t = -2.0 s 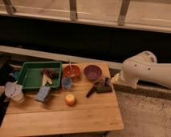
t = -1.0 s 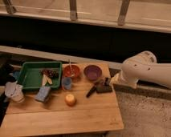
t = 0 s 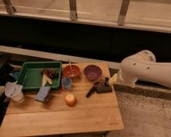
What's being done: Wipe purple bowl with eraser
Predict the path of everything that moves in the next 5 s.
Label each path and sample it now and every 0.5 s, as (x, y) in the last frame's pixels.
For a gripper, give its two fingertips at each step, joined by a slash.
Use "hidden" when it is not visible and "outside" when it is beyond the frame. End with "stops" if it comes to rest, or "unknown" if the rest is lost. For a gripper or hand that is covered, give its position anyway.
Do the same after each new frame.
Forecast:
robot's right gripper: (112, 82)/(133, 85) (100, 80)/(120, 83) (101, 76)/(119, 83) (103, 77)/(120, 85) (106, 84)/(122, 93) (105, 87)/(120, 97) (102, 87)/(116, 97) (97, 86)/(112, 95) (98, 87)/(113, 95) (101, 84)/(116, 93) (102, 84)/(117, 93)

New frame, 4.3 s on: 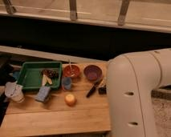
black eraser: (106, 90) (106, 90) (106, 90) (107, 90) (110, 91) (108, 88) (104, 85) (100, 82) (99, 81) (97, 78) (91, 67)
robot's right gripper: (100, 86)/(115, 94) (102, 83)/(117, 92) (102, 85)/(117, 94) (102, 88)/(115, 96) (105, 92)/(109, 94) (106, 92)/(107, 92) (101, 88)/(102, 89) (97, 86)/(98, 87) (95, 85)/(96, 85) (94, 82)/(95, 82) (87, 69)/(88, 70)

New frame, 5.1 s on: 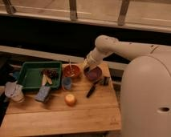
black eraser: (89, 65) (90, 65) (91, 65) (92, 65) (93, 67) (94, 69) (93, 69) (90, 68) (93, 70) (94, 68) (91, 69)
robot's right gripper: (87, 68)/(88, 69) (88, 68)/(89, 69) (90, 68)/(90, 68) (92, 69)/(92, 69) (92, 70)/(93, 70) (92, 74)/(93, 74) (94, 71)/(95, 72) (89, 71)/(89, 71) (91, 74)/(92, 74) (94, 71)/(95, 71) (89, 72)/(90, 72)

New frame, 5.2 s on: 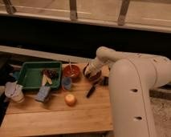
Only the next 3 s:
black eraser: (90, 71) (90, 70) (90, 69) (90, 68) (93, 67) (92, 66) (90, 66)
robot's right gripper: (89, 74)/(89, 74) (93, 74)/(94, 75) (92, 69)/(93, 69) (89, 72)/(89, 73) (92, 73)/(93, 73) (91, 68)/(92, 68) (87, 72)/(88, 72)

